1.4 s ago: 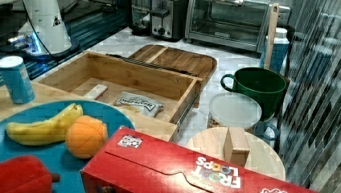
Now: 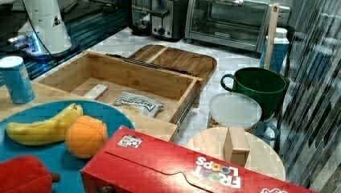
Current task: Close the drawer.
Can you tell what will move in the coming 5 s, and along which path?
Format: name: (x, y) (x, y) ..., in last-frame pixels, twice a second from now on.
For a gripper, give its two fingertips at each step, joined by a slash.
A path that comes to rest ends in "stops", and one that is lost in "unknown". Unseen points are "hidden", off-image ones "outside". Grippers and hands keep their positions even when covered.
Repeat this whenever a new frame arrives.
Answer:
wooden drawer with black handle: (124, 90) (124, 90) (124, 90) (124, 90) (124, 90) (124, 90) (123, 91) (120, 93) (113, 99) (102, 109) (94, 118)
small red and white box: (96, 94) (96, 94) (96, 94) (96, 94) (96, 94) (96, 94) (95, 95) (91, 97) (89, 99) hidden hidden
white snack packet: (138, 105) (138, 105) (138, 105) (138, 105) (138, 105) (138, 105) (137, 106) (135, 109) (133, 111) hidden hidden
robot gripper: outside outside (173, 18)/(175, 17) (175, 32)/(177, 31) (170, 46)/(172, 45) (164, 57)/(166, 56) (157, 65)/(159, 64) (149, 70)/(151, 68) (145, 76)/(147, 75) (140, 85)/(142, 84) (133, 93)/(136, 91)

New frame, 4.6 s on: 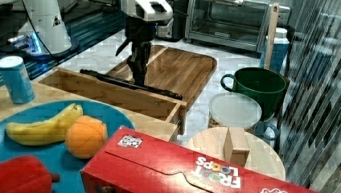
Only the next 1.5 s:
wooden drawer with black handle: (100, 111) (92, 119) (84, 127) (78, 133)
robot gripper: (139, 87)/(141, 86) (131, 94)/(134, 92) (124, 101)/(127, 99) (118, 106)/(121, 104)

